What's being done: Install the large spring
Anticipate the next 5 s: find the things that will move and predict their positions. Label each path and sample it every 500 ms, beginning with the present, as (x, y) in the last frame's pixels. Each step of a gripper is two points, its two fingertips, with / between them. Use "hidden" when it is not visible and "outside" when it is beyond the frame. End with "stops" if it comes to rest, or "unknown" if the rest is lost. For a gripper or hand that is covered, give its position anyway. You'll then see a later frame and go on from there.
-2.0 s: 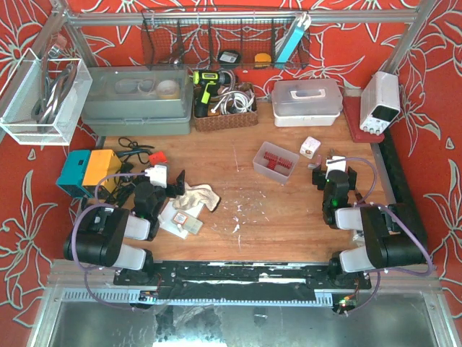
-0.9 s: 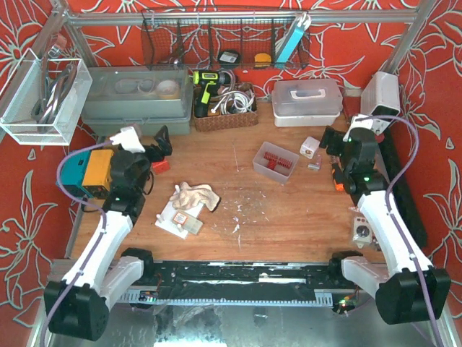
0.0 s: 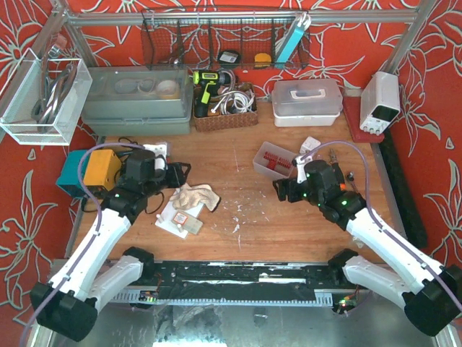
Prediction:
white work glove: (196, 197) (196, 197) (196, 197) (198, 198) (204, 176) (202, 151) (197, 155) (196, 158) stops
robot's left gripper: (179, 167)/(190, 166) (191, 188)/(200, 188) (193, 197)/(202, 197) (195, 200)/(200, 200) (199, 178)/(200, 178) (198, 149)/(199, 149) (195, 150)/(196, 150) (187, 149)/(204, 145) (181, 167)/(196, 159) (186, 205)/(199, 191) (191, 230)/(205, 214)

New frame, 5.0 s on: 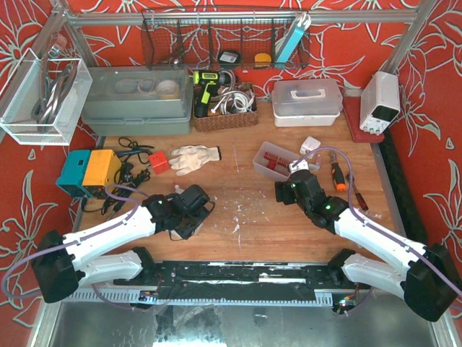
small labelled beige box: (188, 222) hidden hidden hidden hidden hidden hidden hidden hidden (197, 158) (197, 158)
robot's left gripper: (192, 228)/(205, 212) (192, 233)/(204, 217) (190, 236)/(203, 218) (191, 237)/(204, 221) (194, 232)/(203, 222) (198, 214)/(206, 202) (196, 169)/(206, 160) (197, 168)/(209, 161) (196, 162)/(216, 156) (207, 182)/(229, 186) (209, 175)/(231, 183)
robot's right gripper: (276, 183)/(301, 178) (275, 183)/(300, 178) (268, 188)/(292, 180) (269, 187)/(294, 179) (270, 186)/(295, 178) (271, 184)/(297, 176) (272, 183)/(298, 176) (274, 182)/(300, 175) (277, 177)/(304, 171) (279, 153)/(290, 151) (270, 162)/(282, 162)

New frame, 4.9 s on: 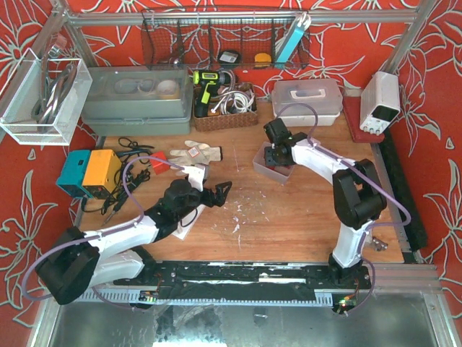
large red spring: (272, 163) hidden hidden hidden (269, 163) (263, 159) (245, 169) (232, 179) hidden hidden hidden
robot's left gripper: (209, 175)/(231, 183) (204, 172)/(227, 178) (200, 172)/(224, 177) (199, 172)/(223, 177) (199, 172)/(223, 177) (198, 172)/(220, 175) (213, 163)/(228, 165) (220, 171)/(232, 177) (226, 179)/(237, 185) (229, 182)/(234, 185) (227, 183)/(233, 185)
robot's right gripper: (270, 160)/(282, 159) (268, 162)/(279, 163) (267, 164)/(277, 166) (267, 164)/(274, 165) (265, 157)/(273, 157) (261, 145)/(269, 143) (241, 169)/(246, 161) (228, 183)/(232, 174) (226, 186)/(229, 176) (225, 187)/(229, 178) (224, 192)/(233, 171)

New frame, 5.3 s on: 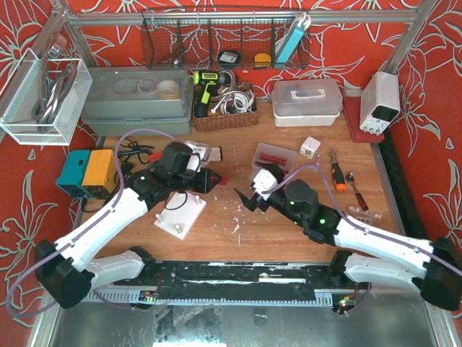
large red spring: (220, 181) (184, 186) hidden hidden hidden hidden hidden hidden (161, 219) stops
robot's left gripper: (213, 177)/(220, 178) (175, 185)/(183, 182) (148, 199)/(156, 194) (147, 207)/(154, 202) (150, 210)/(157, 205) (150, 211)/(158, 205) (151, 207)/(158, 201) (150, 212)/(157, 207) (152, 215)/(163, 207) (160, 184)/(184, 172) (188, 179)/(208, 177)
robot's right gripper: (236, 189)/(255, 163) (264, 178)/(292, 165) (263, 180)/(291, 167) (264, 179)/(292, 167) (264, 179)/(292, 167) (264, 179)/(292, 167) (264, 179)/(292, 167) (264, 179)/(292, 167) (264, 179)/(292, 167) (271, 169)/(299, 159) (276, 154)/(288, 148)

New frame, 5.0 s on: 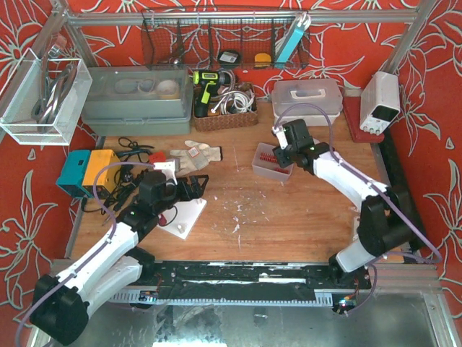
large red spring: (267, 157) (267, 157) hidden hidden hidden hidden (230, 186) (228, 193) (224, 192) (222, 192) (215, 188)
robot's left gripper: (187, 179)/(208, 177) (192, 175)/(211, 173) (180, 170)/(201, 166) (176, 170)/(197, 166) (174, 171)/(196, 167) (186, 176)/(200, 174) (203, 184)/(210, 185) (221, 196)/(229, 198) (222, 192)/(231, 192) (226, 192)/(230, 192) (218, 186)/(223, 186)
robot's right gripper: (276, 154)/(288, 148) (268, 161)/(273, 155) (264, 161)/(269, 155) (264, 164)/(269, 157) (264, 163)/(268, 157) (253, 153)/(258, 146) (229, 194)/(234, 185) (228, 195)/(233, 187) (225, 197)/(229, 189) (224, 198)/(228, 190) (224, 200)/(238, 179)

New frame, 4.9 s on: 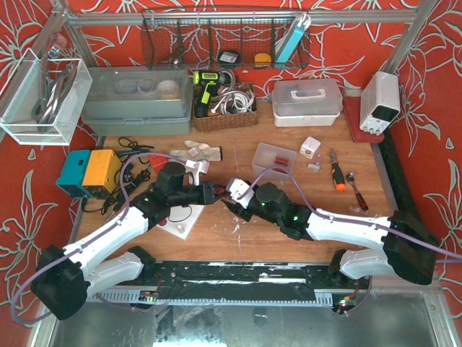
large red spring: (222, 192) (199, 179) hidden hidden hidden hidden (183, 190) hidden hidden hidden hidden
robot's left gripper: (223, 190)/(228, 190) (192, 176)/(199, 175) (173, 180)/(180, 177) (172, 182)/(180, 180) (173, 185)/(180, 182) (176, 184)/(184, 181) (174, 179)/(191, 173) (185, 169)/(210, 171) (187, 177)/(211, 182) stops
robot's right gripper: (222, 200)/(231, 184) (245, 186)/(269, 167) (253, 188)/(278, 172) (253, 188)/(278, 172) (253, 189)/(278, 172) (252, 189)/(276, 172) (255, 184)/(280, 168) (276, 153)/(290, 146) (280, 159)/(287, 154) (279, 166)/(287, 159) (279, 166)/(285, 161)

